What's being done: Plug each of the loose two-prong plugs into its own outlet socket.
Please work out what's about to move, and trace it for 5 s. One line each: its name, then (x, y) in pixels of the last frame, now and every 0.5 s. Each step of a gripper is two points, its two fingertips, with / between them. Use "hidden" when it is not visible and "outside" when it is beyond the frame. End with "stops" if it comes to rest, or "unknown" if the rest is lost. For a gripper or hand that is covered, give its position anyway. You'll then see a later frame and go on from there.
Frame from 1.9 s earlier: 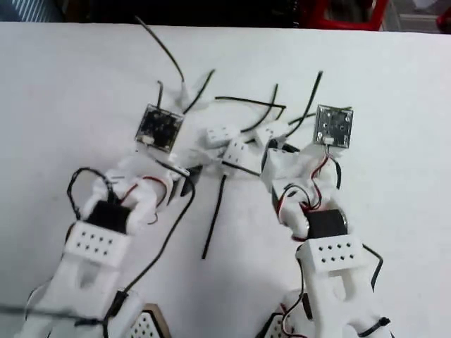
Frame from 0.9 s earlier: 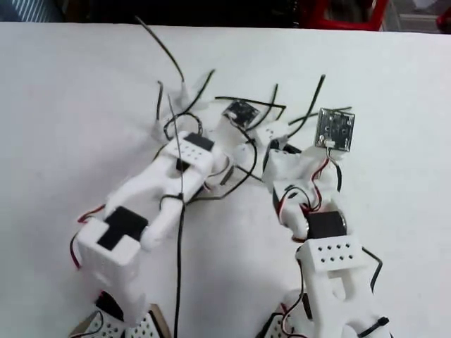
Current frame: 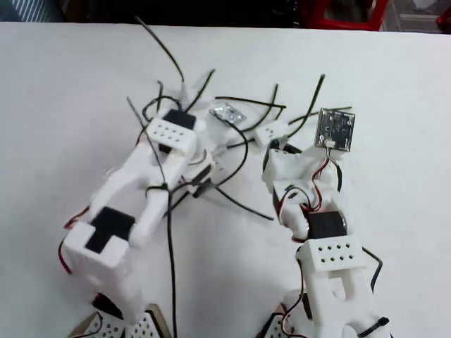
white two-prong plug with black cord: (283, 142) (274, 145) (254, 147) (227, 149) (211, 150) (215, 151) (221, 153) (227, 159) (226, 161) (223, 165) (222, 172)
left gripper: (197, 180)/(205, 187) (172, 174)/(182, 178) (152, 179)/(161, 181) (134, 191)/(143, 193) (123, 199)/(132, 199) stops
right gripper: (275, 140)/(288, 144) (267, 144)/(280, 145) (248, 149)/(261, 147) (222, 155)/(233, 150) (208, 159)/(217, 152) (211, 159)/(221, 152) (214, 157)/(226, 152) (219, 161)/(232, 157) (218, 162)/(231, 158) (216, 166)/(228, 161) (215, 174)/(227, 168)

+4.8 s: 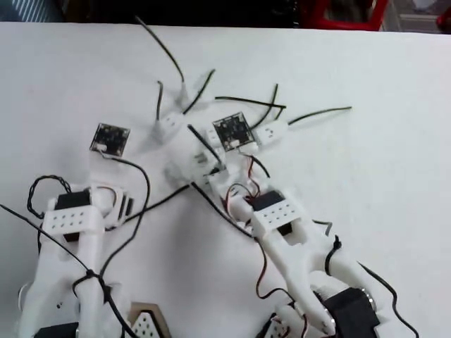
white two-prong plug with black cord: (221, 170) (223, 176) (221, 171) (219, 164) (216, 157) (214, 156) (210, 154) (208, 154) (221, 150) (266, 138) (258, 140)
white two-prong plug with black cord: (178, 174) (178, 175) (177, 174) (176, 174) (176, 174) (175, 174) (173, 175) (174, 179) (187, 175) (209, 168) (209, 168)
white outlet socket with black cord: (209, 173) (208, 174) (206, 173) (205, 172) (205, 172) (203, 172) (202, 173) (204, 175) (214, 170) (252, 156) (254, 158)
right gripper: (214, 170)/(226, 165) (216, 178)/(228, 172) (214, 175)/(226, 168) (213, 171)/(224, 164) (211, 167)/(222, 160) (209, 166)/(221, 159) (206, 163)/(217, 157) (203, 163)/(214, 157) (216, 156)/(228, 151) (264, 141)/(276, 137) (239, 149)/(253, 144)

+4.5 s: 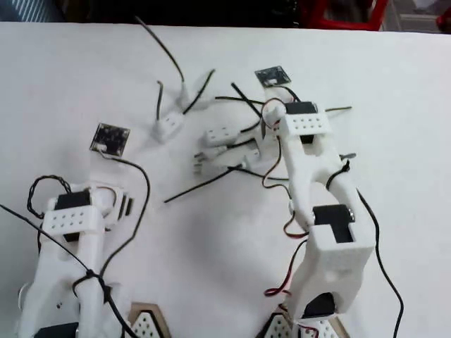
white two-prong plug with black cord: (266, 138) (258, 140) (250, 142) (244, 144) (246, 144) (248, 144) stops
right gripper: (264, 141)/(276, 137) (239, 149)/(253, 144) (215, 157)/(231, 151) (196, 163)/(214, 156) (199, 164)/(217, 157) (201, 164)/(219, 156) (200, 164)/(218, 156) (199, 166)/(216, 159) (203, 173)/(220, 169) (208, 170)/(225, 166) (206, 165)/(224, 161)

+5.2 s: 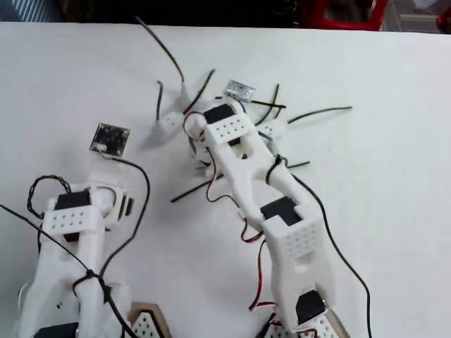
white two-prong plug with black cord: (250, 142) (251, 142) (252, 143) (255, 143) (258, 144) (259, 146) (257, 149) (256, 150) (271, 155) (283, 159) (284, 159)
white two-prong plug with black cord: (210, 170) (210, 171) (210, 172) (209, 172) (209, 173) (206, 184) (205, 184) (221, 199) (251, 209) (276, 216) (277, 216)
white outlet socket with black cord: (258, 154) (259, 155) (261, 155) (262, 154) (264, 154) (262, 154) (262, 155) (261, 156) (266, 160) (270, 163) (270, 162)
right gripper: (205, 165)/(223, 162) (205, 171)/(221, 173) (204, 173)/(220, 176) (203, 168)/(219, 169) (202, 163)/(218, 161) (207, 180)/(218, 178) (191, 173)/(208, 168) (200, 195)/(212, 192) (240, 199)/(253, 198) (272, 203)/(286, 203) (272, 205)/(286, 205)

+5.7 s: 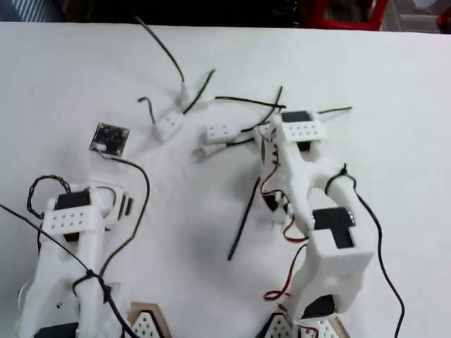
white two-prong plug with black cord: (285, 159) (292, 162) (297, 164) (297, 164) (297, 164) (296, 162) (294, 156) (278, 151) (268, 149) stops
white two-prong plug with black cord: (279, 216) (293, 229) (304, 239) (304, 239) (304, 239) (310, 228) (327, 198) (343, 165) (342, 156) (316, 183) (305, 204)
right gripper: (273, 208)/(288, 208) (321, 185)/(337, 186) (355, 170)/(372, 173) (332, 192)/(349, 194) (309, 215)/(326, 215) (302, 218)/(319, 219) (320, 194)/(336, 196) (336, 163)/(352, 164) (335, 155)/(350, 156) (309, 183)/(324, 184) (299, 201)/(315, 202)

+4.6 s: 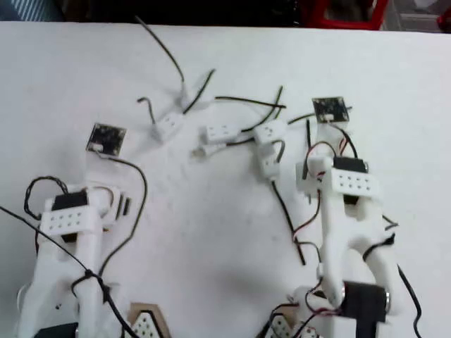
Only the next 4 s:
white two-prong plug with black cord: (311, 189) (304, 208) (303, 208) (304, 208) (302, 208) (302, 208) (302, 207) (303, 185) (253, 167)
right gripper: (304, 189)/(319, 189) (297, 204)/(314, 205) (300, 204)/(319, 204) (297, 206)/(318, 207) (291, 209)/(308, 208) (291, 210)/(307, 208) (293, 207)/(309, 206) (295, 187)/(311, 186) (246, 173)/(262, 168)

